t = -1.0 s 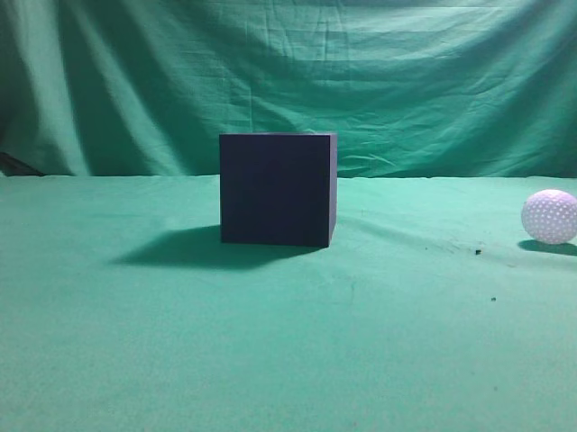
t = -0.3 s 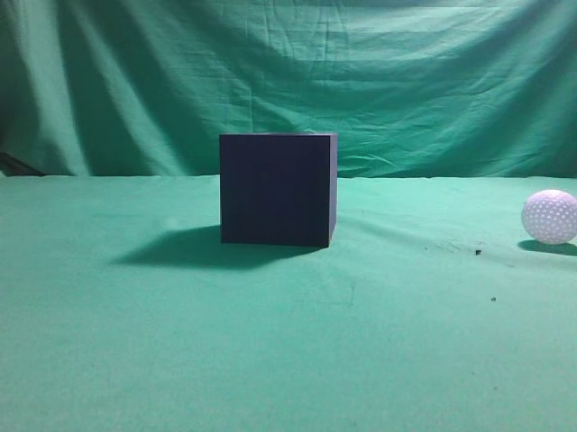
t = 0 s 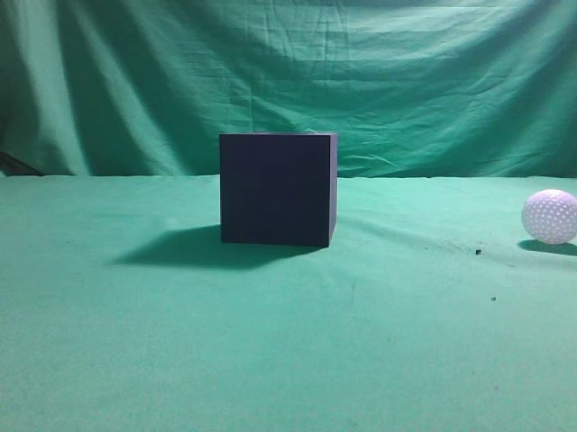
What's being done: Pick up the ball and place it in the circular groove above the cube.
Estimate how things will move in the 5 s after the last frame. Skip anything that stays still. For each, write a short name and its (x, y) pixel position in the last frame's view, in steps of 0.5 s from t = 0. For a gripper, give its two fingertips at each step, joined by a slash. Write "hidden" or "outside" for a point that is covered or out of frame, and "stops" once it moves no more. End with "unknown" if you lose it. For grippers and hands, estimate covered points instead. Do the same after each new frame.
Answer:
white golf ball: (550, 217) (550, 217) (550, 217) (550, 217) (550, 217) (550, 217) (550, 217) (556, 202) (404, 46) (299, 96) (283, 131)
robot's right gripper: outside outside outside outside outside (561, 138)/outside (508, 213)/(564, 207) (537, 229)/(567, 223) (382, 52)/(411, 53) (271, 110)/(301, 109) (250, 121)/(304, 119)

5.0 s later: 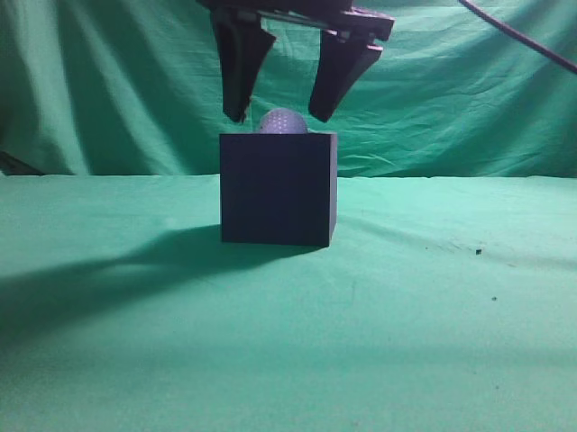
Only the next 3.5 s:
robot's right gripper: (248, 116)/(303, 115) outside outside outside stops

